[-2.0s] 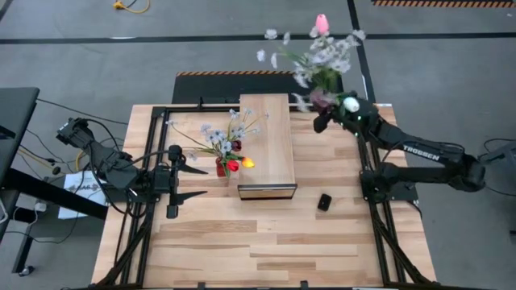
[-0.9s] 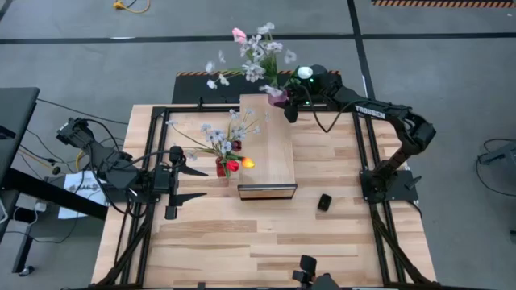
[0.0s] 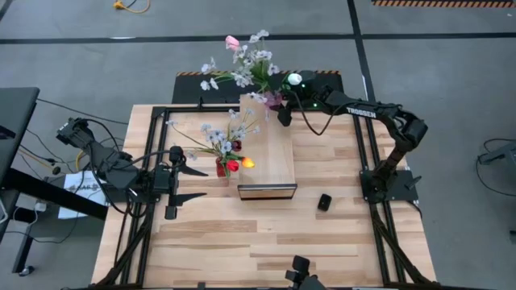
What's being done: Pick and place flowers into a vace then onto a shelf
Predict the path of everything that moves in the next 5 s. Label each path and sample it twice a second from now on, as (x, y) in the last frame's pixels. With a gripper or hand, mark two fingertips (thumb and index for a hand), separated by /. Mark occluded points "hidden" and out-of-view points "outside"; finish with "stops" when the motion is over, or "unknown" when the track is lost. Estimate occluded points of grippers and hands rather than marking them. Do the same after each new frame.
white tulip: (285, 87) (282, 92) (282, 94) (282, 95) (284, 96) (296, 96) (318, 96) (310, 91) (300, 85) (293, 81) (293, 79)
human hand: outside outside (306, 288)/(308, 278) outside outside outside outside outside outside (331, 288)/(333, 281) (335, 288)/(336, 277)
robot's right gripper: (269, 107)/(272, 99) (268, 111)/(271, 103) (268, 116)/(271, 106) (269, 117)/(272, 106) (275, 117)/(278, 106) (293, 124)/(296, 112) (306, 120)/(309, 107) (296, 113)/(300, 100) (287, 106)/(291, 93) (284, 101)/(288, 89) (287, 95)/(292, 83)

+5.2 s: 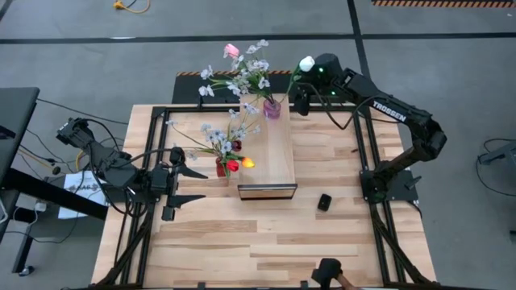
white tulip: (293, 79) (293, 77) (294, 75) (294, 73) (290, 74) (286, 77) (284, 81) (282, 85) (280, 88) stops
human hand: (336, 288)/(338, 275) (337, 286)/(339, 271) (338, 283)/(340, 267) (337, 279)/(339, 263) (331, 274)/(333, 259) (325, 276)/(327, 260) (325, 276)/(327, 261) (327, 276)/(330, 262) (329, 276)/(332, 262) (334, 276)/(336, 263) (338, 276)/(340, 264)
robot's right gripper: (288, 94)/(293, 81) (288, 86)/(294, 73) (287, 79)/(294, 66) (288, 75)/(295, 62) (283, 78)/(289, 65) (281, 81)/(288, 69) (279, 89)/(285, 76) (283, 90)/(288, 77) (284, 90)/(289, 77) (289, 93)/(293, 80) (293, 97)/(298, 85)

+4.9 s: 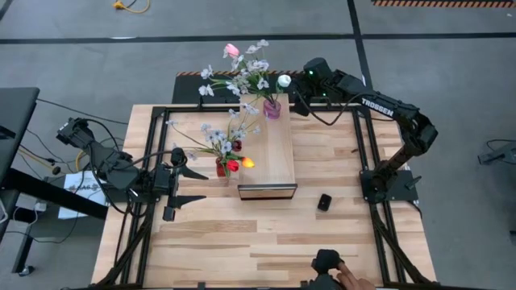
white tulip: (280, 90) (280, 93) (281, 96) (285, 97) (288, 98) stops
human hand: (338, 275)/(339, 263) (341, 280)/(343, 267) (343, 287)/(345, 271) outside outside outside outside outside outside outside outside
robot's left gripper: (209, 179)/(207, 196) (209, 180)/(207, 196) (209, 180)/(207, 196) (209, 180)/(207, 196) (209, 180)/(207, 196) (209, 187)/(205, 203) (212, 196)/(207, 213) (200, 215)/(192, 230) (204, 214)/(198, 231) (188, 205)/(187, 222) (184, 215)/(189, 230)
robot's right gripper: (293, 96)/(298, 83) (295, 98)/(300, 86) (300, 111)/(304, 99) (315, 115)/(318, 103) (323, 114)/(328, 101) (320, 130)/(322, 118) (323, 135)/(324, 122) (332, 139)/(333, 127) (332, 145)/(333, 134) stops

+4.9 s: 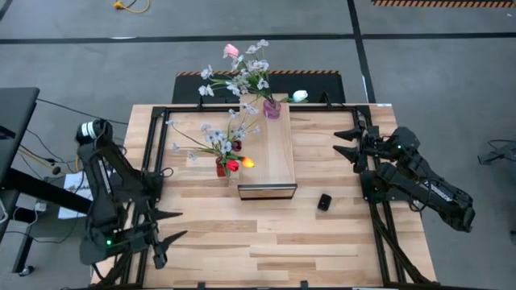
robot's left gripper: (183, 214)/(188, 229) (198, 206)/(203, 220) (204, 188)/(211, 198) (203, 181)/(210, 191) (200, 202)/(202, 216) (188, 208)/(184, 222) (195, 187)/(193, 199) (204, 171)/(205, 182) (207, 161)/(210, 171) (207, 162)/(211, 172) (211, 160)/(215, 172)

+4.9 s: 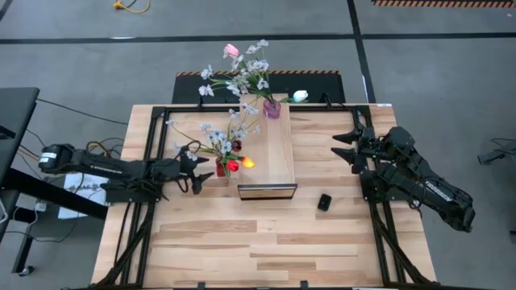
red glass vase: (223, 167) (223, 167) (223, 167) (223, 167) (223, 167) (224, 169) (223, 170) (217, 172) (211, 174) (210, 179) (211, 184)
robot's left gripper: (210, 160)/(215, 173) (216, 159)/(219, 171) (219, 161)/(220, 173) (224, 161)/(223, 174) (226, 163)/(225, 173) (226, 165)/(225, 175) (226, 166)/(224, 175) (220, 164)/(218, 175) (214, 165)/(212, 176) (215, 179)/(211, 190) (212, 195)/(205, 207)

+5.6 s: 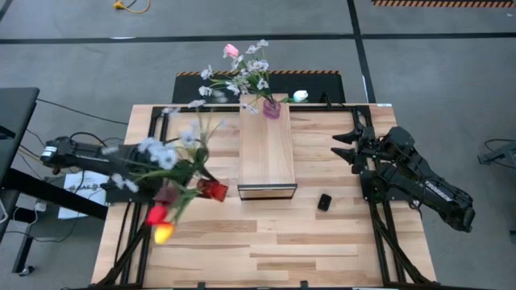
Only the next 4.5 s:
red glass vase: (212, 189) (252, 172) (269, 161) (268, 156) (267, 162) (267, 164) (267, 166) stops
robot's left gripper: (217, 184)/(210, 197) (255, 169)/(249, 182) (273, 158)/(269, 171) (273, 151)/(270, 163) (271, 158)/(268, 170) (273, 161)/(270, 173) (272, 162)/(269, 173) (271, 163)/(268, 175) (269, 160)/(266, 177) (263, 160)/(260, 178)

